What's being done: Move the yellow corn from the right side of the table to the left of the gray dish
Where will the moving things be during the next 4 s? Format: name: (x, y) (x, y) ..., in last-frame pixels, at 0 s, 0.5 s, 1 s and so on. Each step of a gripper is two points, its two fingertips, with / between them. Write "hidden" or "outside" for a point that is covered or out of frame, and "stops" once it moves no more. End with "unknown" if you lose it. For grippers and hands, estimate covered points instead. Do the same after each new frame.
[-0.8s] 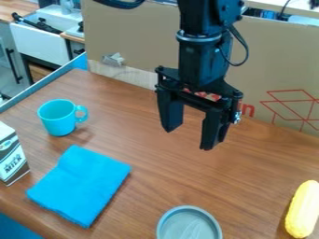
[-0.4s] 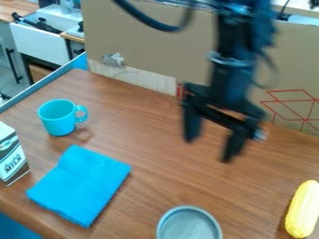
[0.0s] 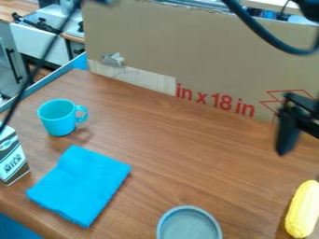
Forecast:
yellow corn: (304, 209) (304, 209) (304, 209) (302, 209) (280, 198) (224, 169) (169, 140) (149, 190) (129, 216)
black robot gripper: (281, 155)/(317, 177) (283, 183)/(317, 205) (289, 191)/(317, 213) (282, 209)/(313, 229) (256, 208)/(287, 226) (202, 181)/(233, 196) (148, 153)/(178, 165) (128, 201)/(159, 213) (109, 229)/(140, 237)

